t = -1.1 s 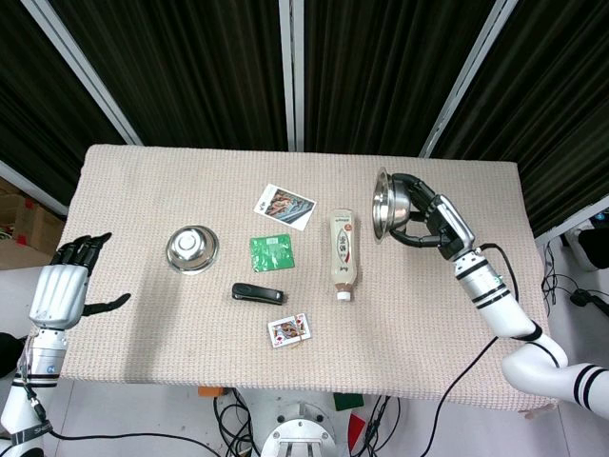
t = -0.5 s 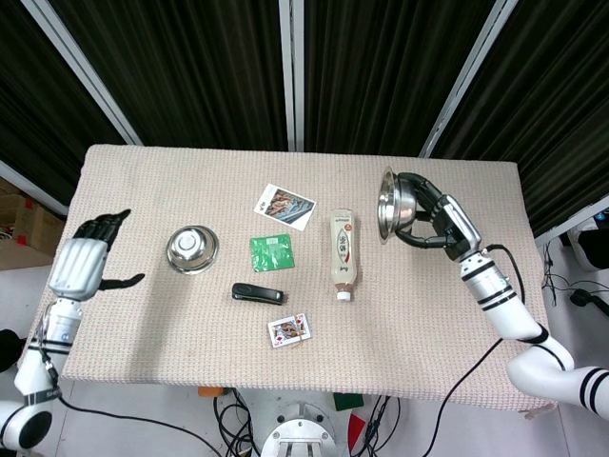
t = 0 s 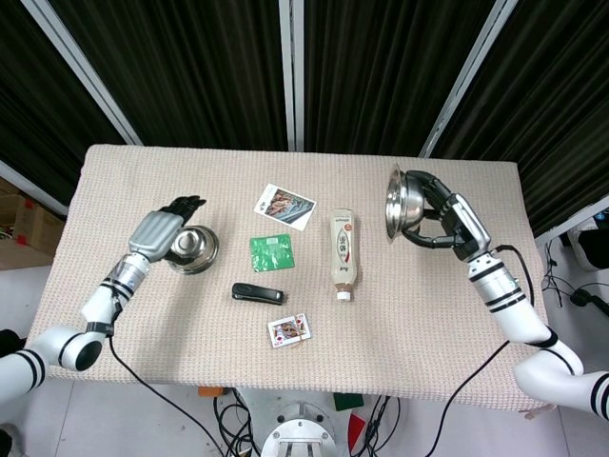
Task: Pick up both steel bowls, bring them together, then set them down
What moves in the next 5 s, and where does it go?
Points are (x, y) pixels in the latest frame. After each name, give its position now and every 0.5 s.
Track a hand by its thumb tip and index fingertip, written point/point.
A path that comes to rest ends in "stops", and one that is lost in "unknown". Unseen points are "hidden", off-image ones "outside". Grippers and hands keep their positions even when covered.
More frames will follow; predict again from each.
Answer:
steel bowl: (192, 249) (192, 249) (193, 249) (195, 243) (197, 222) (218, 202) (254, 192) (281, 190) (298, 192) (307, 190) (297, 185)
steel bowl: (402, 203) (410, 203) (412, 204) (413, 203) (415, 203) (392, 201) (358, 198) (338, 195) (327, 193) (327, 189) (332, 188)
left robot hand: (187, 260)/(206, 201) (196, 267)/(219, 215) (195, 269)/(212, 222) (196, 262)/(209, 221) (201, 246)/(206, 203) (225, 229)/(224, 177) (258, 223)/(259, 160) (284, 223)/(283, 159) (302, 225)/(300, 161) (312, 224)/(309, 160) (302, 218)/(299, 156)
right robot hand: (403, 229)/(406, 175) (410, 231)/(415, 175) (412, 231)/(417, 176) (413, 230)/(417, 175) (415, 230)/(419, 175) (394, 228)/(397, 174) (361, 225)/(362, 171) (340, 223)/(340, 168) (329, 221)/(328, 167) (326, 217)/(327, 163) (335, 217)/(336, 163)

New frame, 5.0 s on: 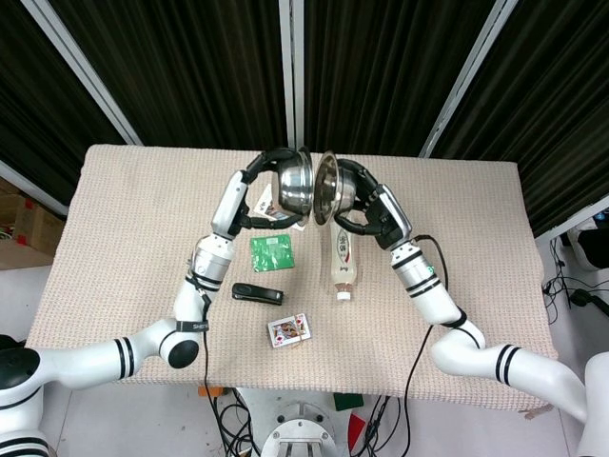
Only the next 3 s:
steel bowl: (296, 185) (280, 185) (224, 201) (158, 229) (155, 243) (165, 250) (165, 250)
steel bowl: (332, 188) (338, 191) (379, 211) (431, 241) (431, 260) (416, 269) (416, 269)
left robot hand: (301, 217)/(298, 155) (285, 217)/(280, 156) (230, 229)/(226, 174) (164, 250)/(163, 204) (154, 258)/(158, 207) (157, 248)/(145, 189) (154, 235)/(127, 176)
right robot hand: (336, 217)/(337, 163) (341, 220)/(341, 166) (381, 238)/(382, 186) (429, 265)/(432, 217) (438, 277)/(443, 223) (442, 280)/(452, 218) (451, 281)/(465, 217)

